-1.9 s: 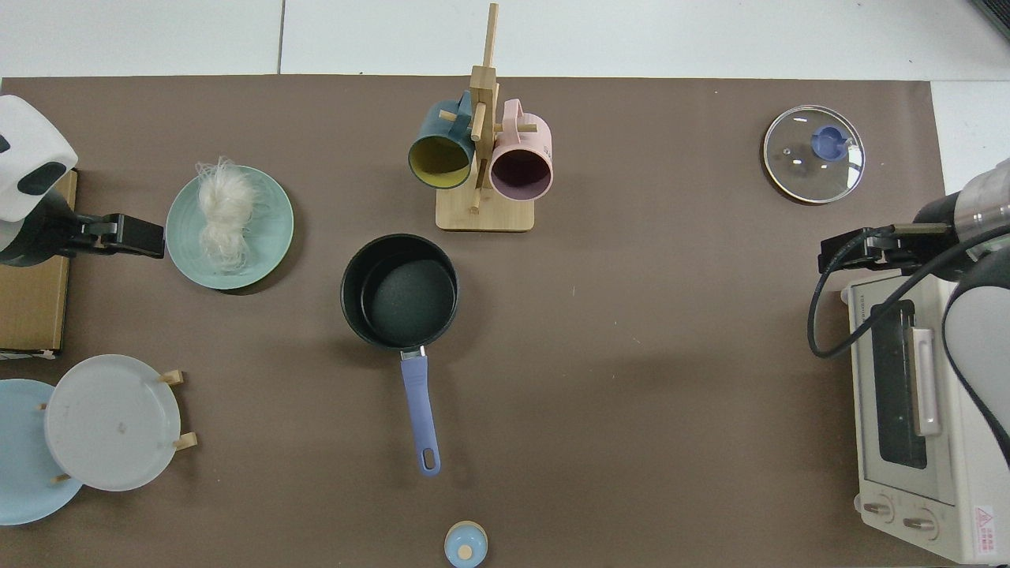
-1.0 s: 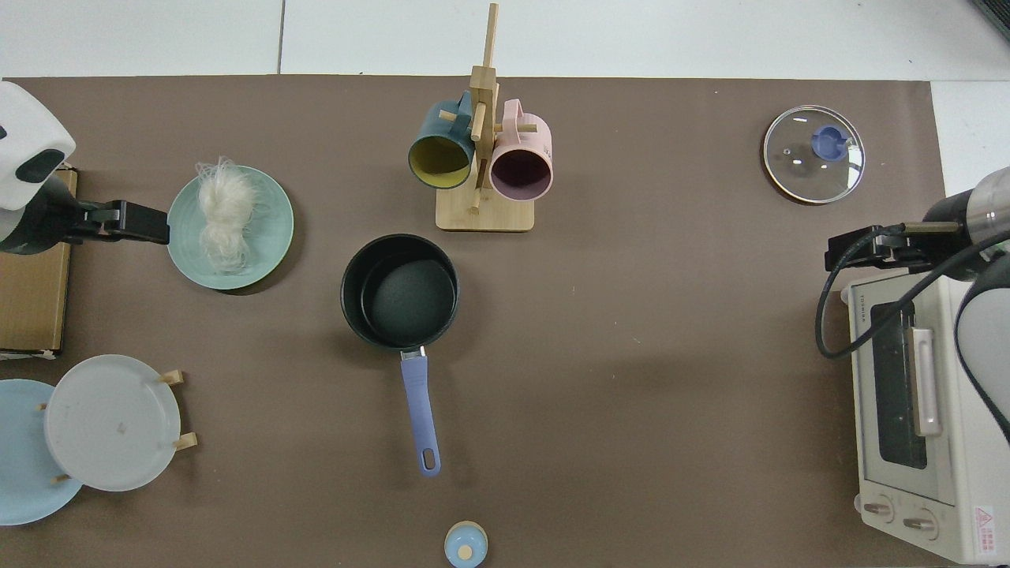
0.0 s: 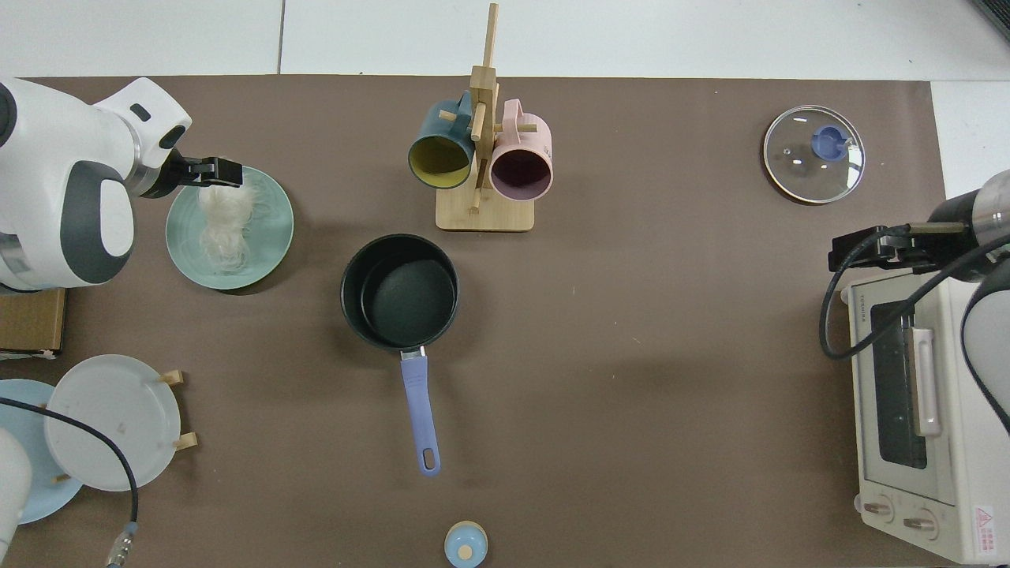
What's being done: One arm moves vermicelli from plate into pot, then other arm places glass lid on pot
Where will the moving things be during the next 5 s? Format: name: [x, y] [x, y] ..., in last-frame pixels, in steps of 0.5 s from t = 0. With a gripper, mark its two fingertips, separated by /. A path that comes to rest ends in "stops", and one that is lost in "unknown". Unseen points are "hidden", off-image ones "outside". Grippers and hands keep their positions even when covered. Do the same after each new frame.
white vermicelli bundle: [226, 215] [226, 215] [226, 215] [226, 215] [210, 208] [186, 212] [185, 226] [312, 245] [381, 277] [397, 287] [402, 290]
glass lid with blue knob: [813, 153] [813, 153] [813, 153] [813, 153] [813, 153] [813, 153] [813, 153] [813, 153] [813, 153] [815, 151] [831, 122]
robot's left gripper: [235, 181]/[173, 183] [248, 186]/[191, 189] [262, 210]/[207, 212] [249, 213]/[222, 215] [240, 210]/[216, 211] [208, 207]/[178, 206] [214, 230]/[184, 229] [328, 240]/[298, 242] [395, 264]/[366, 268] [416, 279]/[391, 282] [416, 287]/[391, 290]
robot's right gripper: [916, 267]/[837, 264] [913, 267]/[835, 265] [914, 268]/[835, 265] [920, 257]/[841, 253] [918, 195]/[839, 191] [886, 141]/[819, 141] [885, 143]/[827, 147] [869, 145]/[815, 149] [855, 146]/[803, 150] [844, 142]/[809, 145] [858, 113]/[821, 117]

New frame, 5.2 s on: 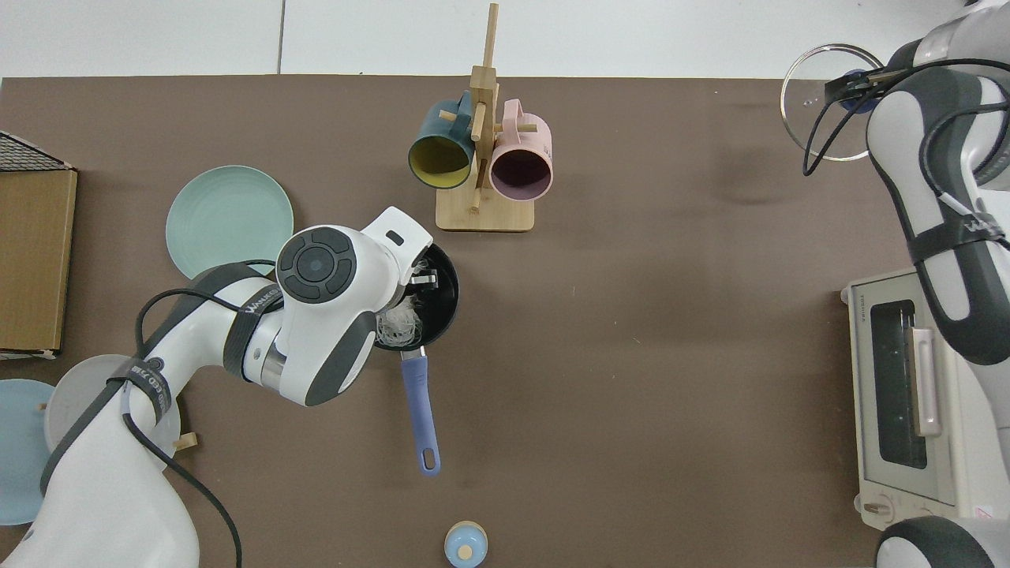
glass lid with blue knob: [841, 103] [898, 153] [799, 251] [580, 287] [466, 288] [413, 279] [404, 280] [404, 284] stops
robot's left gripper: [418, 286]/[388, 290] [398, 255]/[335, 265] [270, 228]/[198, 230] [156, 248]/[77, 246] [135, 269]/[49, 266] stops
robot's right gripper: [875, 90]/[833, 96] [945, 137]/[894, 142] [854, 248]/[801, 245] [610, 289]/[558, 282] [491, 270]/[442, 268] [429, 256]/[386, 261] [418, 263]/[376, 271] [418, 270]/[377, 280] [416, 275]/[375, 286] stops

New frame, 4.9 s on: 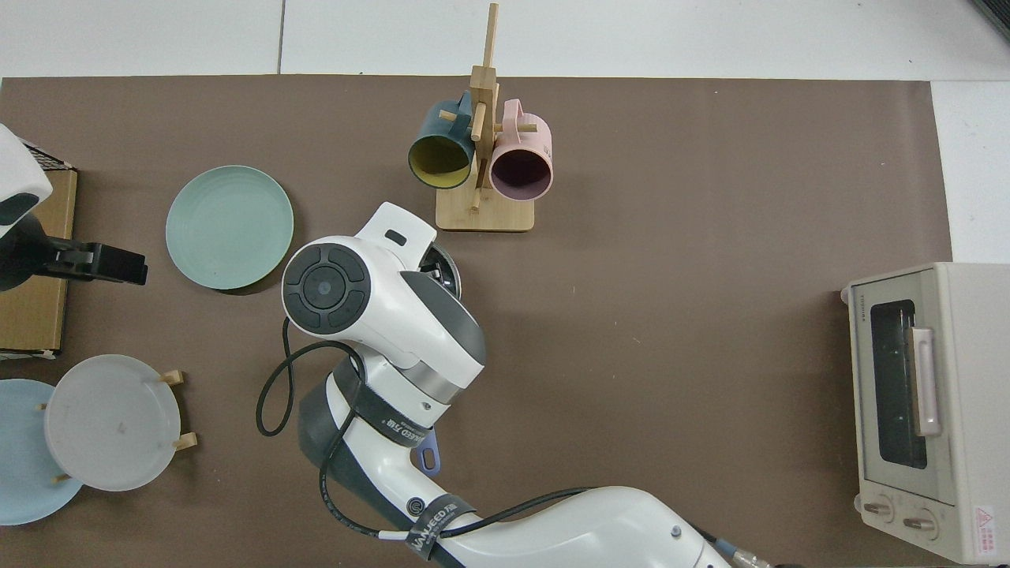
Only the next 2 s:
robot's right gripper: [420, 280]/[379, 290] [434, 272]/[371, 287] [576, 205]/[496, 204] [787, 244]/[705, 234] [894, 264]/[812, 257]

